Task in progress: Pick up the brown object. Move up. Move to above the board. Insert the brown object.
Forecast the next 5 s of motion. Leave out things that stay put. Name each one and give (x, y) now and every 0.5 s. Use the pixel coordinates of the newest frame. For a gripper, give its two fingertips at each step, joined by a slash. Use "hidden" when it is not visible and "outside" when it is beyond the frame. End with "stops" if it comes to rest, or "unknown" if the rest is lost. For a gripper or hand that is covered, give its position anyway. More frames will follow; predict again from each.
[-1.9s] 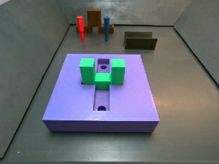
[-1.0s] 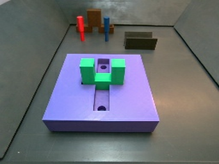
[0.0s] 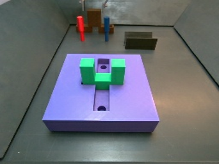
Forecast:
brown T-shaped block: (94, 22) (93, 22) (93, 22) (93, 22) (93, 22) (93, 22) (94, 22) (93, 17) (92, 12) hidden hidden
gripper: (102, 12)/(84, 10) (101, 14)/(83, 12) (100, 17)/(82, 16) (100, 17)/(83, 15) (97, 17)/(86, 16) (97, 17)/(89, 16) (97, 16)/(89, 16) (96, 17)/(88, 16) (95, 5)/(86, 4) outside outside

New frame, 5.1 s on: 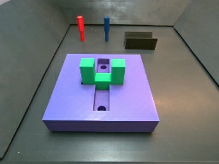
brown T-shaped block: hidden hidden hidden hidden (115, 0) (107, 16) (107, 37) (106, 44) (105, 52) (103, 59) (101, 66)
gripper: outside outside outside outside outside outside (107, 16)/(99, 8) (102, 21)/(101, 12) (105, 34)/(105, 25) (103, 42)/(104, 32) (101, 49)/(103, 39)

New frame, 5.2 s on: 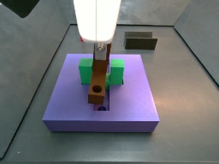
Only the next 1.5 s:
brown T-shaped block: (100, 69) (101, 76) (105, 78) (104, 83)
gripper: (101, 53)/(102, 43) (102, 60)/(103, 50) (106, 63)/(106, 53) (105, 68)/(106, 58)

